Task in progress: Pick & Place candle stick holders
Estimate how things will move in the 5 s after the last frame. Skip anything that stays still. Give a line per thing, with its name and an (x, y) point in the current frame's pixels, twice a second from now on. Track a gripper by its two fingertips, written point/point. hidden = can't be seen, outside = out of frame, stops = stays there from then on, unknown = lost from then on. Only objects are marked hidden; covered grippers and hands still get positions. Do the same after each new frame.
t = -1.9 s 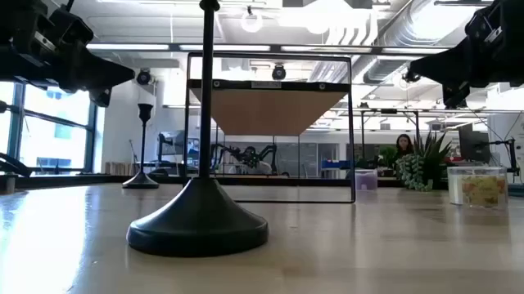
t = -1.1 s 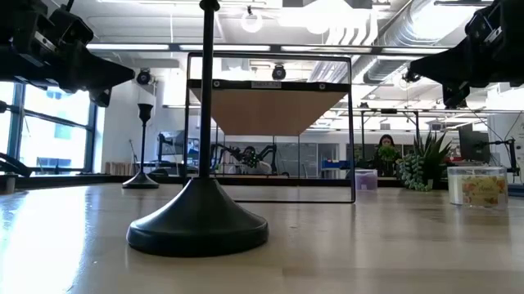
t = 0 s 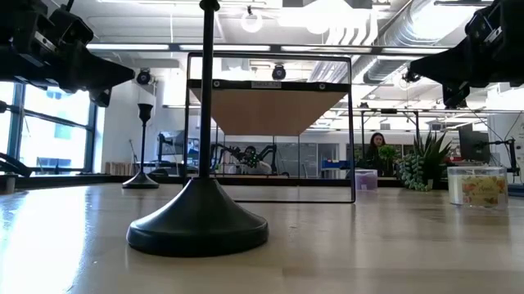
robot's left gripper: (133, 78)/(133, 78) (132, 77)/(132, 77) (132, 74)/(132, 74) (134, 75)/(134, 75) (142, 54)/(142, 54) (118, 14)/(118, 13) (121, 23)/(124, 9) (116, 29)/(122, 20) (121, 34)/(126, 27) (105, 22)/(113, 16) (116, 4)/(125, 2)
robot's right gripper: (411, 66)/(411, 67) (411, 66)/(411, 67) (411, 66)/(411, 67) (411, 65)/(411, 65) (409, 62)/(409, 63) (408, 68)/(408, 68) (408, 67)/(408, 67) (408, 67)/(407, 71) (412, 40)/(412, 46) (415, 25)/(415, 30) (414, 27)/(414, 32)

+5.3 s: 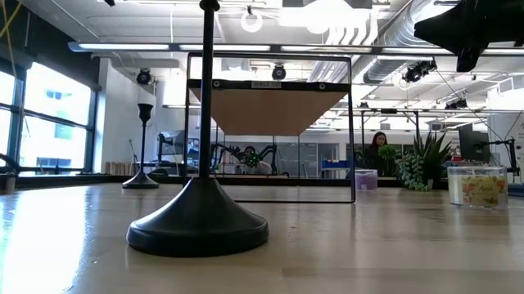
robot's left gripper: (119, 8)/(131, 4) (147, 65)/(160, 60) (142, 79)/(155, 74) (125, 93)/(139, 91) (137, 98)/(150, 94) (138, 103)/(151, 100) (140, 104)/(152, 101) (133, 115)/(145, 113) (138, 119)/(150, 116) (138, 118)/(146, 116) (138, 118)/(145, 117)
robot's right gripper: (414, 26)/(414, 32) (414, 27)/(414, 33) (415, 27)/(414, 33) (414, 31)/(413, 37) (414, 32)/(413, 37) (414, 34)/(413, 40) stops

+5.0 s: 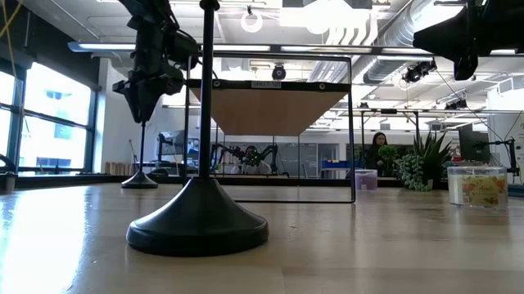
black candlestick holder: (141, 148) (158, 114) (177, 82) (203, 58) (230, 33) (258, 17) (286, 13) (295, 15) (299, 18) (303, 19) (306, 17)
robot's left gripper: (138, 118)/(145, 117) (141, 93)/(147, 92) (164, 57)/(170, 53) (174, 40)/(180, 35) (197, 6)/outside outside outside outside outside outside outside
robot's right gripper: (414, 36)/(413, 41) (415, 23)/(414, 29) (416, 19)/(415, 29) outside outside outside outside (301, 8)/(301, 13) (292, 11)/(294, 15) (293, 13)/(294, 16) (294, 16)/(294, 16)

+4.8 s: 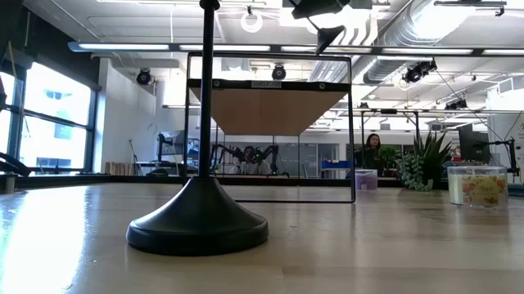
black candlestick holder: (305, 16) (307, 18) (315, 20) hidden hidden (357, 3) (339, 17) (310, 41) (293, 58) (289, 73) (285, 79)
robot's right gripper: (293, 14)/(294, 16) (295, 18)/(295, 18) (301, 26)/(301, 26) outside outside outside (329, 12)/(329, 12) (296, 31)/(296, 31) (285, 58)/(285, 59) (284, 74)/(284, 74) (279, 84)/(279, 84)

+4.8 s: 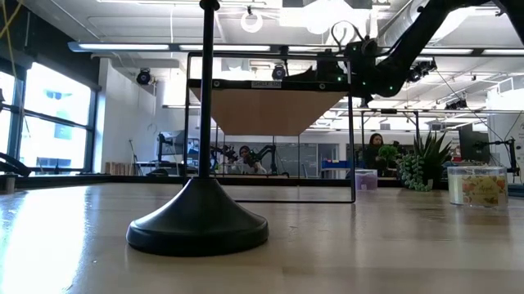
black candlestick holder: (287, 77) (281, 84) (277, 89) stops
robot's right gripper: (283, 78)/(283, 78) (274, 78)/(274, 78) (272, 92)/(272, 92) (272, 95)/(272, 95) (272, 97)/(272, 99) (273, 91)/(272, 97) (281, 84)/(282, 92) (305, 62)/(304, 70) (366, 21)/(362, 32) outside/(387, 10) outside

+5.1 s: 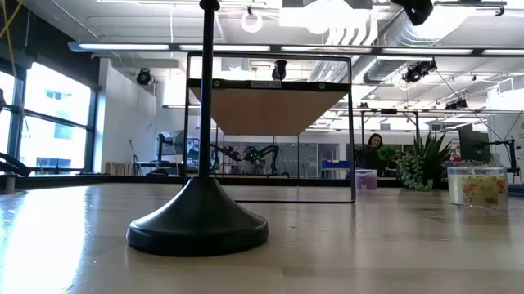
robot's right gripper: outside outside/(388, 10) outside/(387, 19) (384, 5)/(380, 26) outside/(376, 26) outside/(373, 31) outside/(378, 9) (390, 2)/(399, 17) (368, 39)/(380, 49) (377, 69)/(385, 79) (377, 103)/(382, 111)

